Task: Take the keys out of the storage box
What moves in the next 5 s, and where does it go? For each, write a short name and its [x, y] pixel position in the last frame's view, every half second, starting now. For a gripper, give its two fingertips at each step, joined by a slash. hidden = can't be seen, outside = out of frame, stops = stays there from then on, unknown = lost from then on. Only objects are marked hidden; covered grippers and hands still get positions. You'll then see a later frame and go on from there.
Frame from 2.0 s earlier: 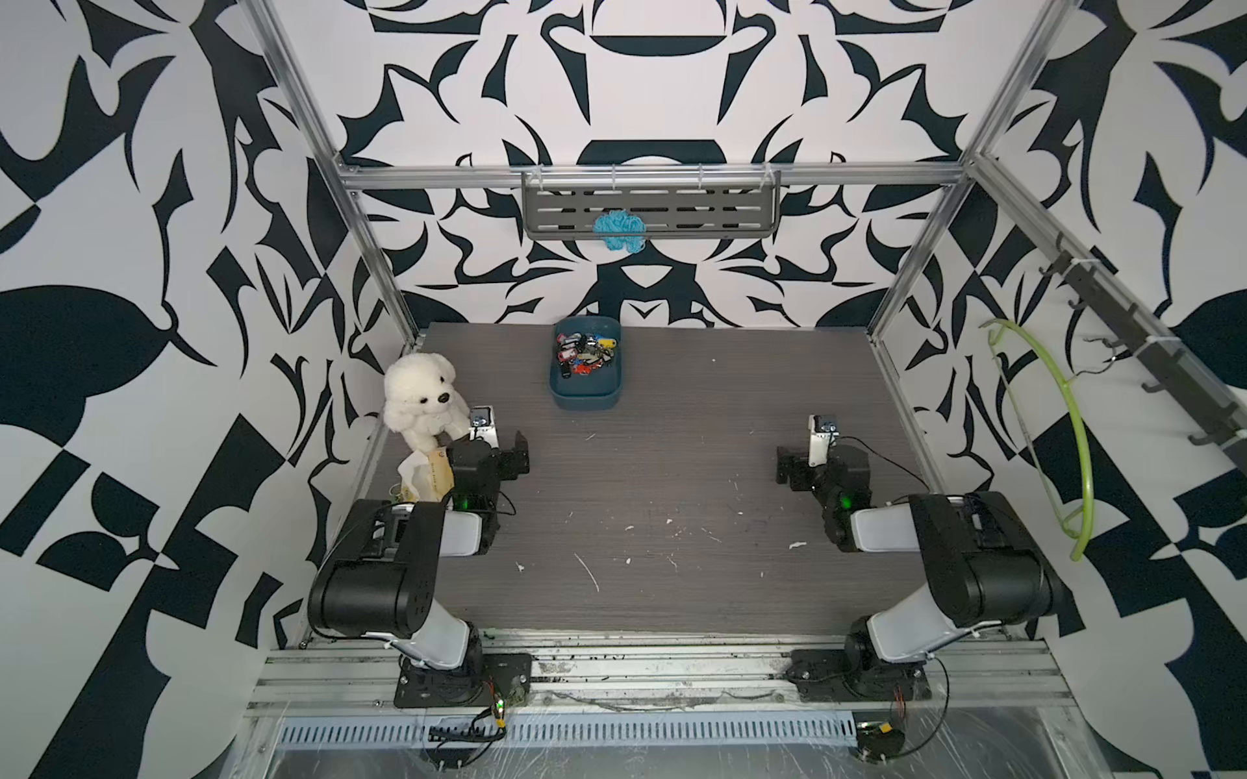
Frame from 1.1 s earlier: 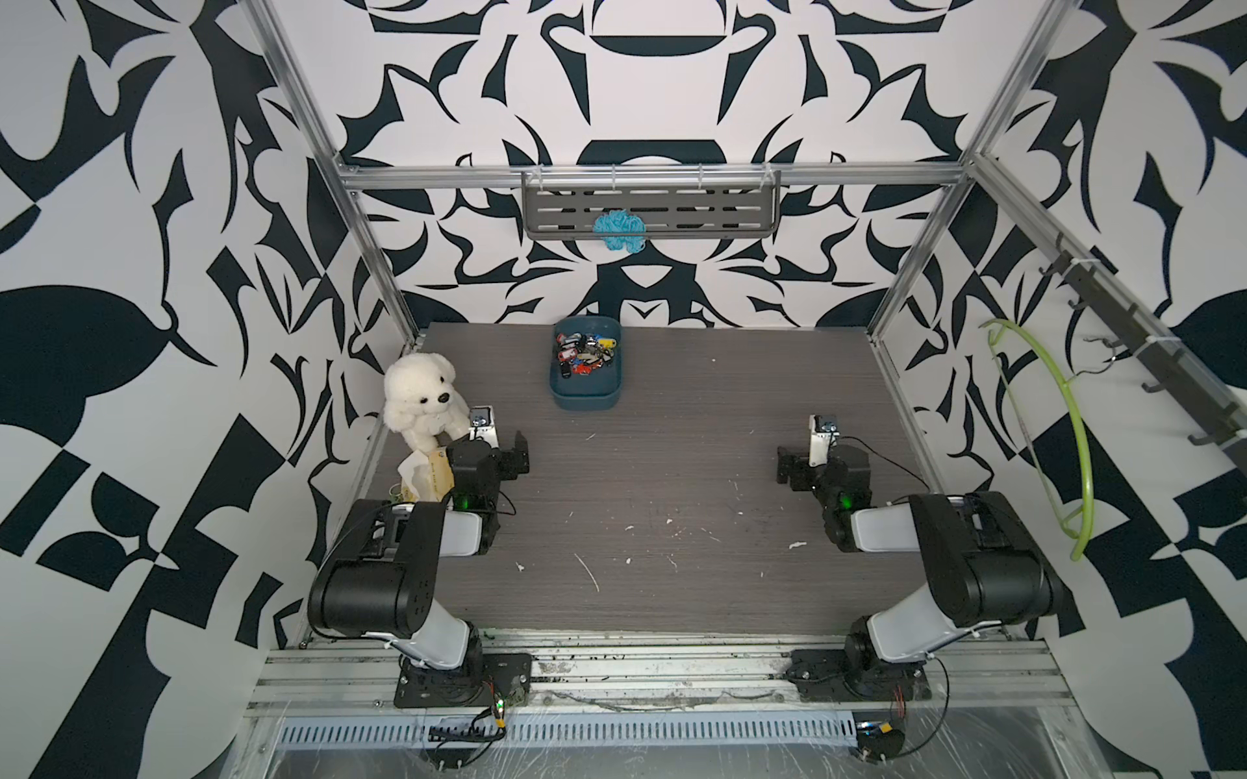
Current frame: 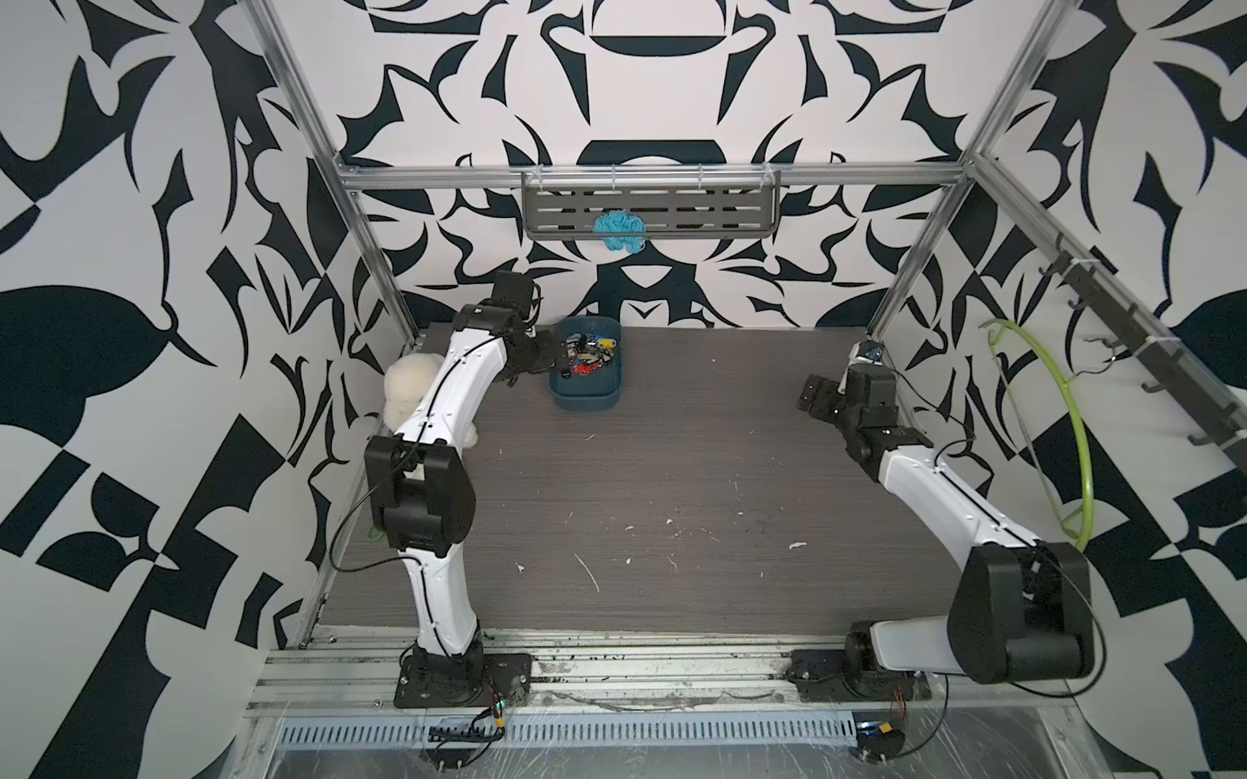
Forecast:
teal storage box: [586, 362] [586, 362] [586, 362] [590, 362] [592, 364] [631, 421] [661, 491] [668, 504] stops
key with red tag: [569, 354] hidden hidden [573, 354] [575, 356] [616, 409] [649, 479] hidden [657, 501] stops
key with yellow tag: [606, 343] [606, 343] [606, 343] [608, 343] [612, 345] [657, 399] [680, 460] [688, 473] [694, 483] hidden hidden
key with blue tag: [579, 343] hidden hidden [581, 343] [583, 345] [625, 395] hidden hidden hidden [657, 489] hidden
key with black tag: [585, 347] [585, 347] [585, 347] [588, 347] [590, 349] [633, 399] [661, 465] [666, 479] [669, 488] hidden hidden
robot's left gripper: [516, 369]/[563, 360] [537, 383]/[576, 374] [538, 382]/[566, 377] [544, 386]/[560, 383] [552, 385]/[556, 385] [583, 440]/[587, 440] [611, 523]/[615, 523] [627, 544]/[632, 544] [591, 541]/[648, 531] [548, 511]/[590, 495] [552, 518]/[606, 501]
robot's right gripper: [809, 381]/[853, 396] [788, 412]/[826, 425] [772, 426]/[804, 436] [766, 429]/[795, 437] [764, 431]/[791, 437] [766, 442]/[792, 448] [772, 470]/[803, 478] [755, 493]/[796, 502] [729, 505]/[758, 506] [667, 490]/[696, 494] [647, 491]/[666, 495]

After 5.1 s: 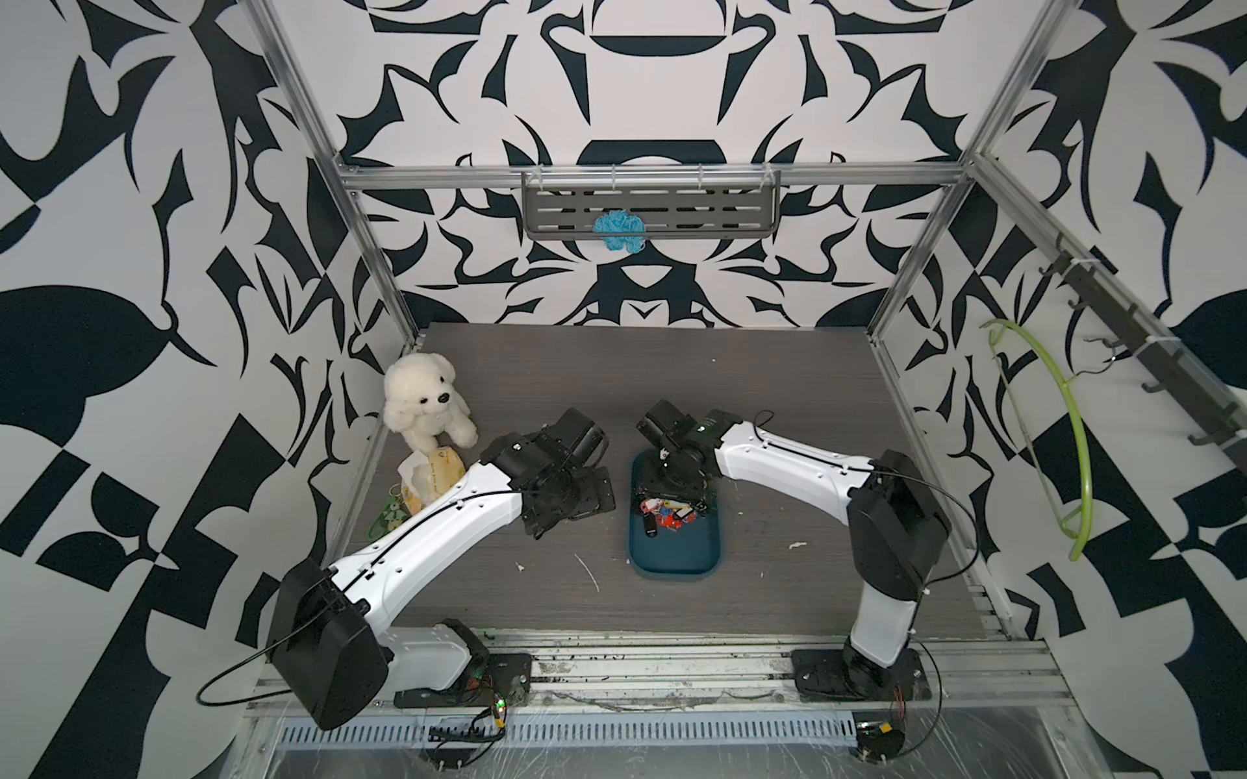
key with red tag: [653, 502] [652, 502] [650, 502] [649, 502] [649, 504] [647, 493] [681, 469] [747, 458] [774, 483] stops
robot's left gripper: [552, 517]/[606, 501] [553, 502]/[607, 488] [550, 501]/[604, 487] [549, 504]/[603, 489] [549, 506]/[603, 492] [550, 505]/[604, 491] [551, 503]/[605, 488] [559, 498]/[610, 484] [568, 498]/[622, 487] [633, 470]/[663, 467] [680, 475]/[702, 474]
robot's right gripper: [645, 489]/[662, 492] [644, 492]/[659, 495] [647, 502]/[662, 504] [652, 501]/[663, 503] [655, 499]/[659, 500] [660, 491]/[660, 491] [689, 454]/[689, 454] [769, 446]/[769, 446] [759, 456]/[784, 470] [788, 448]/[802, 455] [795, 463]/[814, 473]

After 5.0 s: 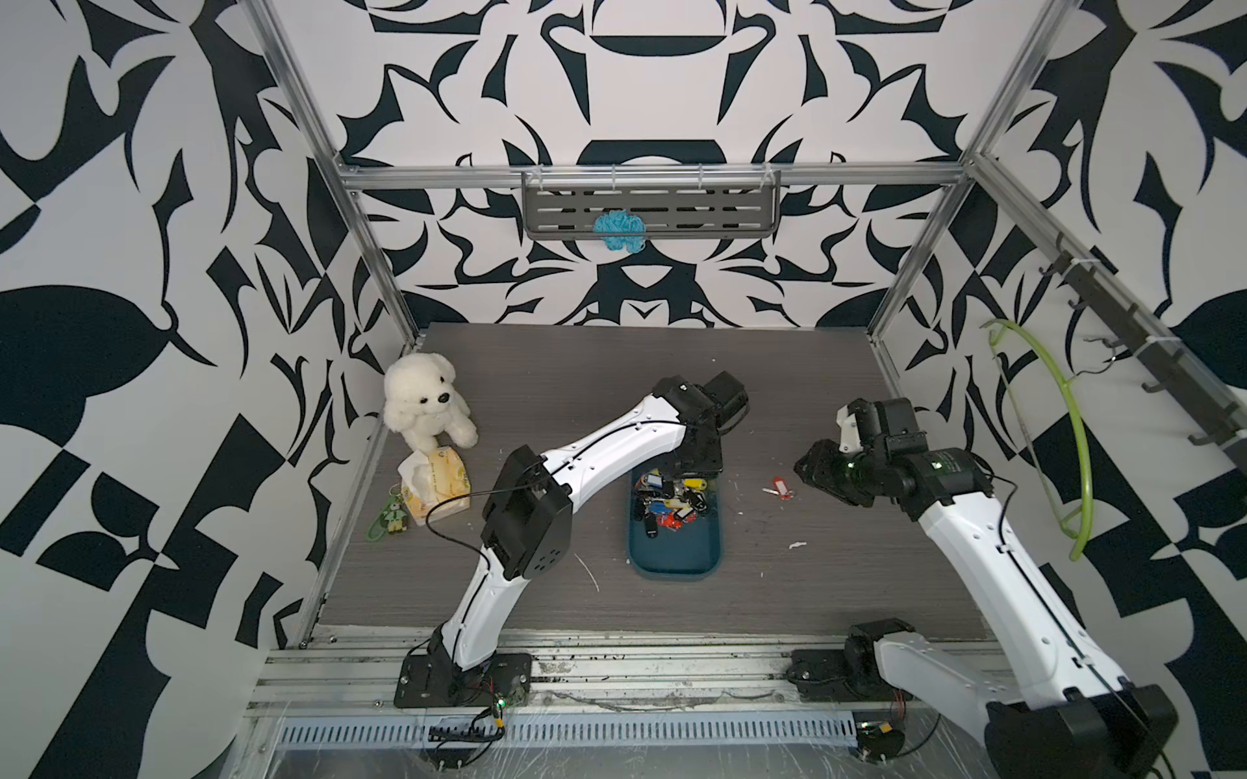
key with yellow tag: [694, 483] hidden hidden hidden hidden hidden [680, 502] [627, 481] [562, 481] [572, 494] [579, 497]
robot's left gripper: [680, 475]/[703, 474] [678, 489]/[700, 488] [678, 498]/[698, 497] [677, 506]/[695, 505] [682, 504]/[694, 504] [684, 503]/[687, 503] [681, 497]/[682, 497] [612, 452]/[613, 452] [556, 480]/[557, 480] [549, 488]/[581, 475] [545, 495]/[580, 481]
robot's right gripper: [795, 463]/[814, 473] [794, 466]/[814, 476] [795, 467]/[815, 478] [795, 467]/[815, 478] [795, 467]/[814, 478] [795, 468]/[814, 477] [795, 468]/[813, 478] [773, 475]/[794, 485] [708, 485]/[732, 490] [678, 499]/[703, 500] [677, 506]/[697, 504]

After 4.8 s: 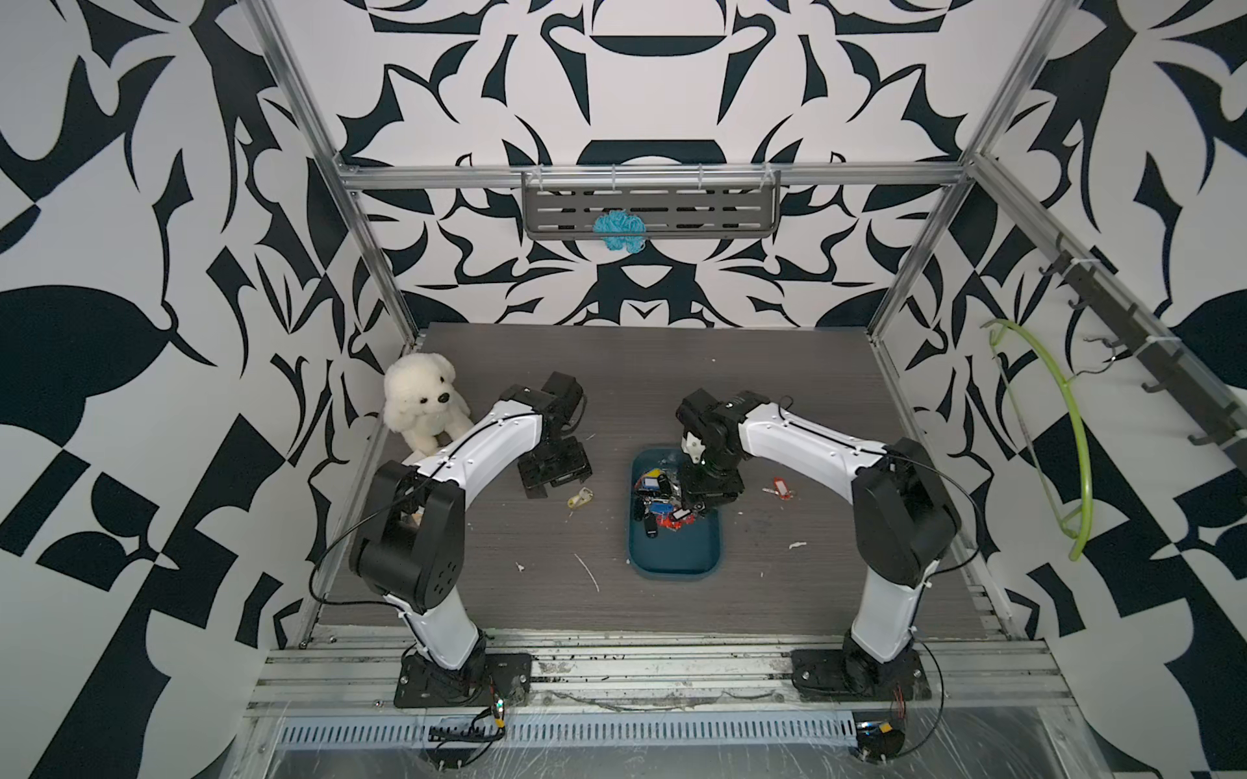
teal storage box: [674, 512] [674, 512] [666, 539] stops
key with blue tag: [657, 489] [657, 489] [651, 510] [652, 513] [653, 514] [653, 514] hidden hidden [653, 514] stops
key with black tag: [664, 487] [664, 487] hidden hidden [661, 518] [661, 518] hidden [661, 518] stops
robot's right gripper: [680, 506]/[701, 505] [676, 506]/[696, 504] [660, 523]/[680, 523] [656, 517]/[676, 518] [660, 522]/[677, 521] [651, 519]/[670, 516] [651, 516]/[661, 515] [655, 512]/[656, 512] [656, 497]/[657, 497] [649, 503]/[667, 501] [653, 513]/[667, 512]

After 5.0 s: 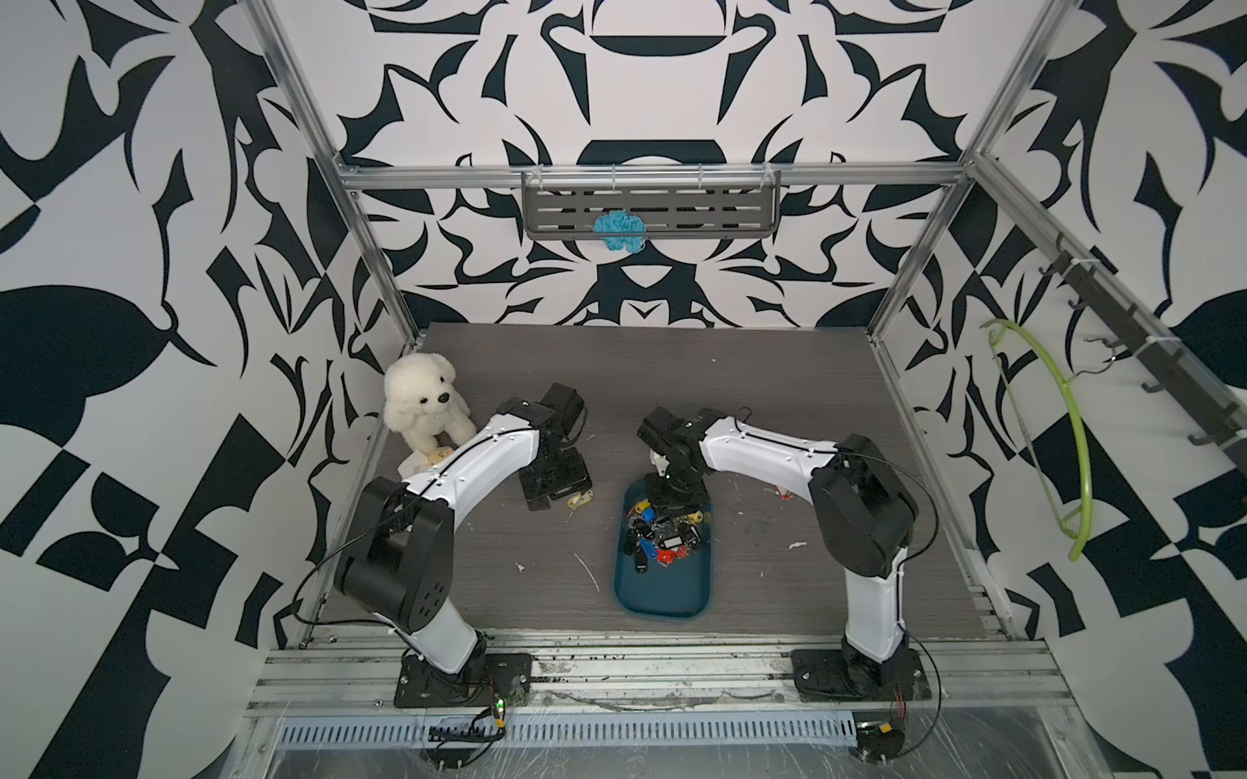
key with blue tag: [653, 514] [654, 513] [655, 512] [660, 507] [668, 500] [682, 487] [746, 454] [771, 481] stops
robot's left gripper: [550, 506]/[583, 493] [550, 506]/[583, 493] [551, 506]/[584, 493] [552, 507]/[585, 494] [554, 508]/[587, 495] [556, 509]/[589, 496] [569, 503]/[604, 494] [584, 489]/[620, 482] [623, 475]/[668, 479] [644, 492]/[677, 499] [647, 510]/[677, 518]
robot's right gripper: [654, 514]/[667, 513] [656, 509]/[667, 508] [652, 501]/[662, 501] [655, 498]/[662, 498] [657, 495]/[658, 495] [658, 478]/[659, 478] [757, 444]/[758, 444] [768, 470]/[784, 477] [774, 467]/[788, 474] [783, 477]/[794, 482] [782, 483]/[793, 488]

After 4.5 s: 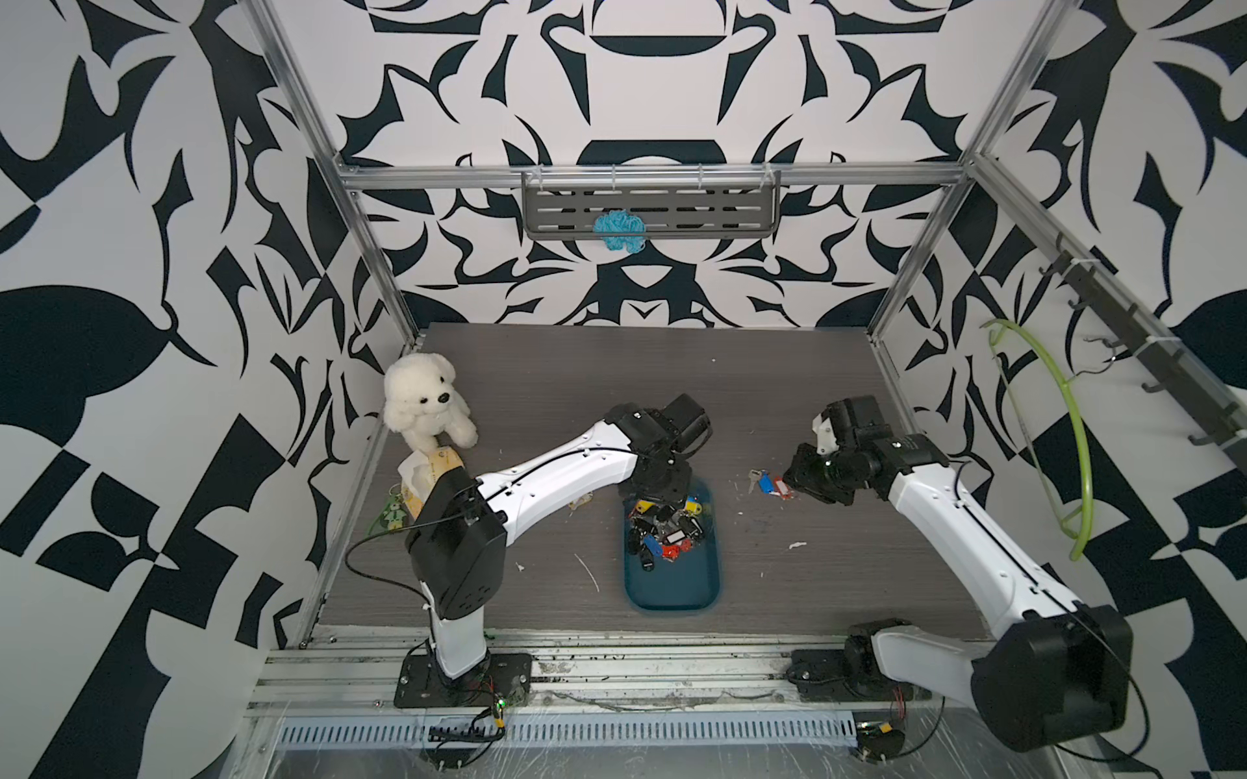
key with black tag: [664, 514] hidden hidden hidden hidden hidden hidden [659, 508] [640, 493] [588, 483] [560, 486]
robot's left gripper: [643, 491]/[677, 498] [647, 509]/[677, 517] [650, 523]/[673, 529] [651, 528]/[670, 533] [655, 526]/[670, 530] [654, 523]/[664, 526] [654, 524]/[655, 525] [654, 513]/[655, 513] [655, 500]/[656, 500] [583, 466]/[584, 466] [568, 496]/[569, 495]

